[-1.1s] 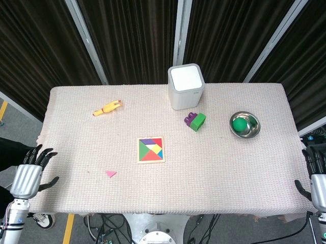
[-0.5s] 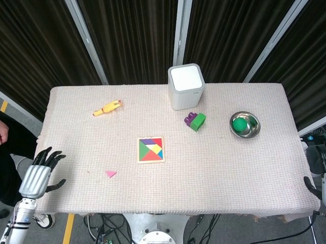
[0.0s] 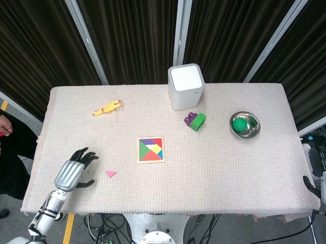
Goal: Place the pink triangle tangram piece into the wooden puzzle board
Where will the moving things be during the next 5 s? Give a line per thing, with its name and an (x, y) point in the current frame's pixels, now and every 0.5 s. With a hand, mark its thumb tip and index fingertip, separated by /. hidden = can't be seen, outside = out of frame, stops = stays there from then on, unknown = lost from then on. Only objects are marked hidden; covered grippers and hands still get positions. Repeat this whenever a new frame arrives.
pink triangle tangram piece: (111, 174) (111, 174) (111, 174) (111, 174) (111, 174) (117, 170) (128, 163) (140, 155) (146, 150) (150, 148) (150, 147)
left robot hand: (94, 181)/(98, 158) (108, 181)/(113, 161) (110, 180)/(113, 164) (111, 179)/(113, 167) (112, 178)/(113, 169) (117, 175)/(118, 166) (128, 168)/(129, 159) (140, 160)/(141, 152) (147, 155)/(148, 147) (151, 153)/(153, 145) (152, 151)/(152, 143)
right robot hand: (304, 176)/(311, 150) (306, 174)/(316, 170) (306, 173)/(318, 170) (305, 173)/(317, 170) (304, 173)/(317, 169) (302, 173)/(316, 162) (300, 173)/(313, 148) (295, 174)/(304, 140) (298, 174)/(308, 143) stops

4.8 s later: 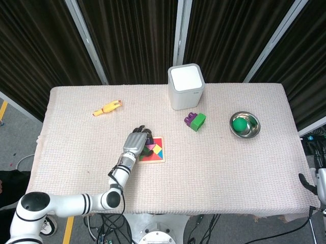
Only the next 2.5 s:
left robot hand: (152, 151)/(152, 143) (152, 151)/(152, 142) (152, 150)/(153, 141) (150, 148)/(152, 137) (130, 151)/(132, 137) (83, 170)/(84, 151)
right robot hand: (300, 174)/(310, 144) (300, 174)/(310, 144) (301, 174)/(312, 144) (301, 174)/(311, 144) (297, 174)/(305, 144) (285, 176)/(291, 146)

